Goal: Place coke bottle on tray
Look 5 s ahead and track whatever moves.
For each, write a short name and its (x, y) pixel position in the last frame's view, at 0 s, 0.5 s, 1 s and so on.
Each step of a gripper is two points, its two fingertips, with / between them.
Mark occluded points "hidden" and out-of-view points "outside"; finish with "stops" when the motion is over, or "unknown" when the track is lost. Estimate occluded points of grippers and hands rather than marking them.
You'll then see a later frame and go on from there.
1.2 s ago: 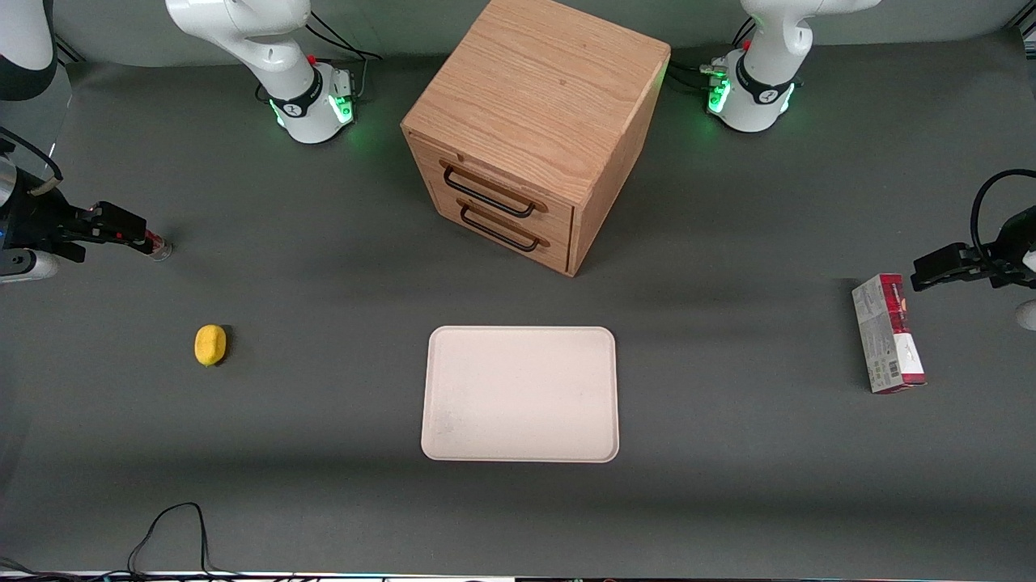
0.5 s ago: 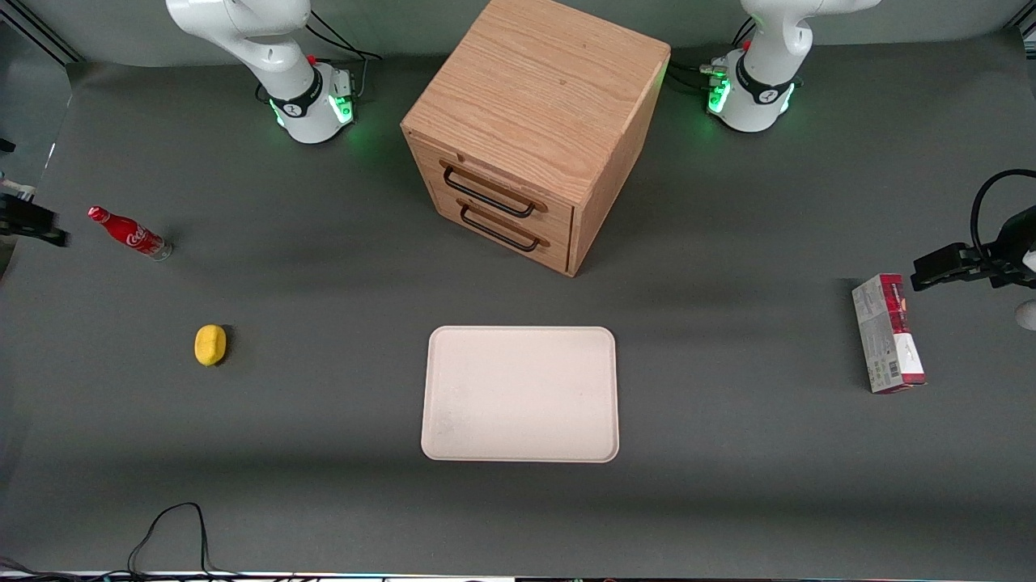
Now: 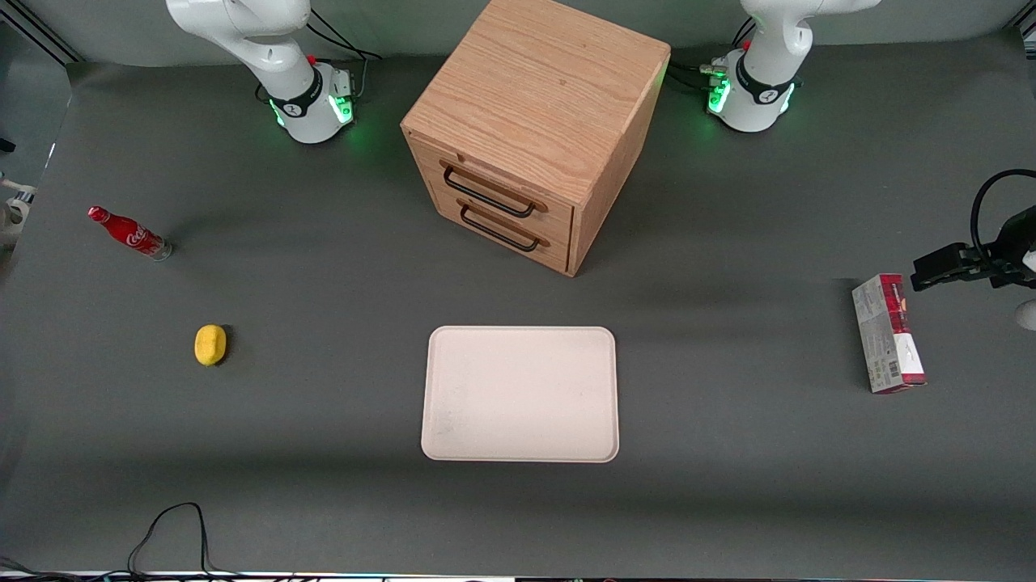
red coke bottle: (133, 234) (133, 234) (133, 234) (133, 234) (133, 234) (133, 234) (133, 234) (132, 234) (89, 226) (45, 217) (61, 225)
gripper: outside outside outside/(32, 158) (23, 193)/(71, 188) (50, 208)/(96, 203) (74, 224)/(117, 217) (81, 223)/(123, 215) (92, 223)/(121, 218) (103, 222)/(117, 219) (30, 220)/(47, 215) outside

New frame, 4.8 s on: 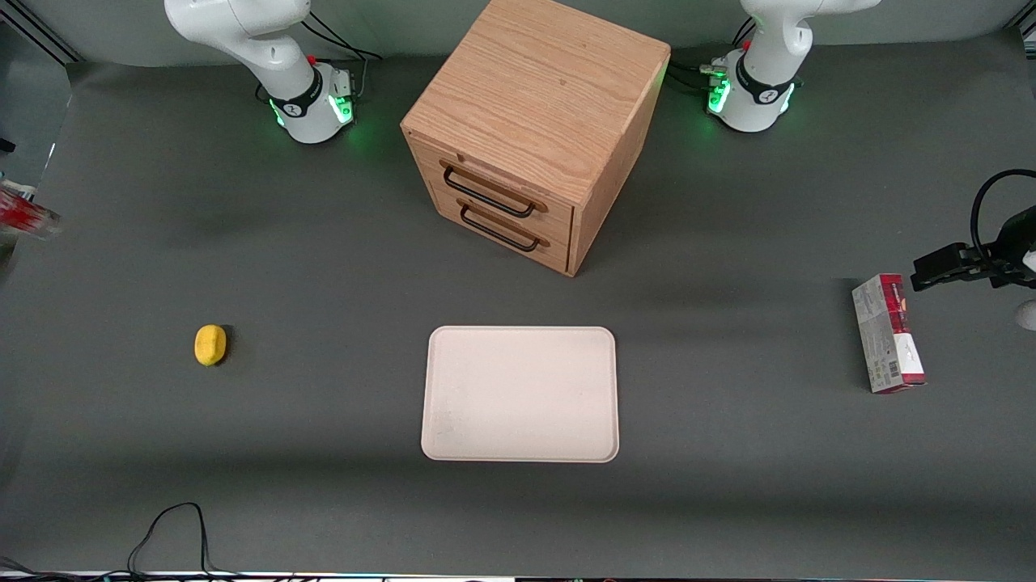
red coke bottle: (18, 212) (132, 246) (245, 280) (359, 315) (392, 346) (420, 377) (440, 403) stops
gripper: outside outside (125, 287)/(147, 281) (328, 303)/(349, 298) (385, 307)/(407, 301) (413, 378)/(432, 373) (425, 396)/(442, 392) (416, 401)/(455, 391) (377, 359)/(435, 345) (241, 274)/(309, 265) (120, 258)/(181, 255)

